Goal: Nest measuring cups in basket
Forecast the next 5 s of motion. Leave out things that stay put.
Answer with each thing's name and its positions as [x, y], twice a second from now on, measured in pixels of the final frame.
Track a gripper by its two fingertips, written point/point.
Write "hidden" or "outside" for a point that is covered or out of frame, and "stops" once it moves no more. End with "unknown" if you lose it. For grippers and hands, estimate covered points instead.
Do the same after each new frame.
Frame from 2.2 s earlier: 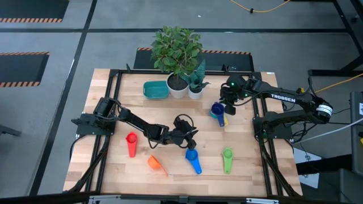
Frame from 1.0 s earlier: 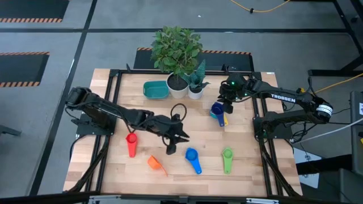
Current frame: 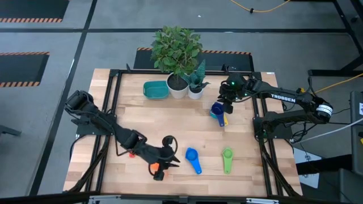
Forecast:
orange measuring cup: [156, 164] [156, 164] [156, 164] hidden hidden hidden hidden hidden hidden [171, 148] [190, 138]
robot's left gripper: [180, 163]/[179, 166] [173, 159]/[173, 163] [173, 163]/[172, 168] [169, 169]/[168, 174] [170, 168]/[168, 173] [171, 170]/[168, 175] [166, 167]/[163, 171] [165, 164]/[162, 168] [165, 166]/[165, 166] [181, 149]/[181, 149] [201, 139]/[201, 139]
robot's right gripper: [218, 101]/[218, 98] [218, 101]/[218, 98] [218, 101]/[218, 98] [218, 101]/[218, 98] [218, 101]/[218, 98] [218, 101]/[218, 98] [218, 101]/[218, 98] [218, 101]/[218, 98] [218, 101]/[218, 98] [214, 102]/[215, 100] [210, 106]/[210, 104]

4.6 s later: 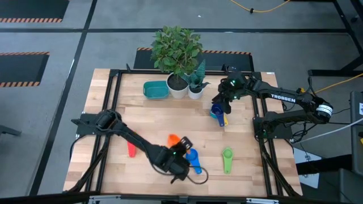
orange measuring cup: [176, 144] [194, 136] [202, 133] [205, 133] [206, 134] [206, 133] [207, 133] [207, 132] [207, 133] [207, 130] [212, 118]
robot's left gripper: [186, 146]/[186, 146] [204, 139]/[204, 139] [210, 140]/[210, 140] [213, 142]/[213, 142] [213, 143]/[213, 143] [214, 142]/[214, 142] stops
robot's right gripper: [212, 103]/[212, 100] [210, 109]/[210, 107] [210, 120]/[209, 118] [208, 126]/[208, 124] [209, 129]/[208, 126] [208, 128]/[207, 126] [208, 129]/[207, 126] [209, 130]/[208, 127] [207, 127]/[207, 127] [207, 124]/[207, 124] [212, 111]/[212, 110]

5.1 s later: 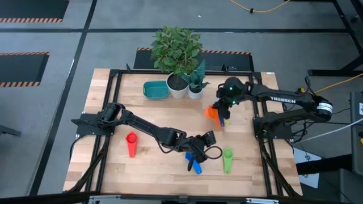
orange measuring cup: [213, 115] [218, 110] stops
robot's left gripper: [215, 140]/[213, 141] [215, 137]/[213, 139] [215, 137]/[213, 139] [215, 137]/[213, 139] [215, 137]/[213, 139] [212, 129]/[211, 132] [197, 137]/[197, 140] [189, 148]/[190, 150] [189, 149]/[190, 152] stops
robot's right gripper: [213, 108]/[213, 108] [219, 102]/[219, 102] stops

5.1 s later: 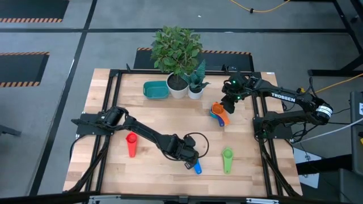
bright blue measuring cup: [193, 159] [191, 161] [190, 161] [194, 151] [200, 132] [208, 120] [208, 113] [208, 112] [208, 111] [208, 111] [216, 107]
robot's left gripper: [187, 150]/[188, 152] [187, 150]/[189, 152] [188, 152]/[189, 154] [191, 144]/[191, 144] [196, 120]/[196, 120] [204, 112]/[204, 112] [204, 104]/[204, 104] [203, 102]/[204, 102] [203, 102]/[203, 102] [203, 102]/[204, 103] [203, 104]/[205, 106]
robot's right gripper: [221, 104]/[222, 101] [221, 104]/[222, 101] [220, 105]/[221, 101] [218, 110]/[219, 107] [218, 120]/[218, 117] [219, 123]/[219, 120] [214, 123]/[215, 119] [211, 125]/[211, 121] [210, 120]/[210, 120] [210, 119]/[210, 119] [220, 116]/[220, 116]

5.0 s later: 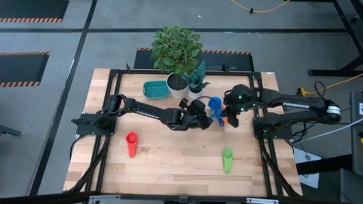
bright blue measuring cup: [216, 107] [222, 112] stops
robot's left gripper: [203, 104]/[205, 106] [204, 107]/[206, 109] [204, 107]/[206, 109] [204, 107]/[206, 109] [204, 107]/[206, 109] [204, 107]/[206, 109] [204, 107]/[206, 109] [204, 107]/[206, 109] [204, 107]/[206, 109] [204, 108]/[206, 110] [204, 116]/[206, 118]
robot's right gripper: [220, 116]/[220, 116] [226, 122]/[226, 121] [225, 120]/[225, 120] [224, 120]/[224, 120] [224, 120]/[224, 119] [225, 118]/[225, 117] [223, 114]/[224, 113] [225, 113]/[226, 112] [224, 102]/[225, 101] [228, 102]/[229, 101] [230, 108]/[232, 107]

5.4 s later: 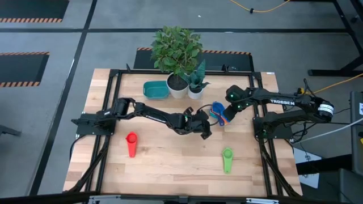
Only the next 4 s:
robot's left gripper: [205, 118]/[206, 121] [211, 117]/[213, 119] [214, 115]/[216, 117] [214, 116]/[216, 118] [197, 119]/[198, 121] [153, 123]/[154, 126] [132, 125]/[134, 128] [126, 130]/[129, 131] [128, 132]/[130, 133]
robot's right gripper: [228, 111]/[230, 110] [227, 114]/[228, 113] [224, 117]/[225, 116] [225, 118]/[226, 117] [226, 115]/[227, 113] stops

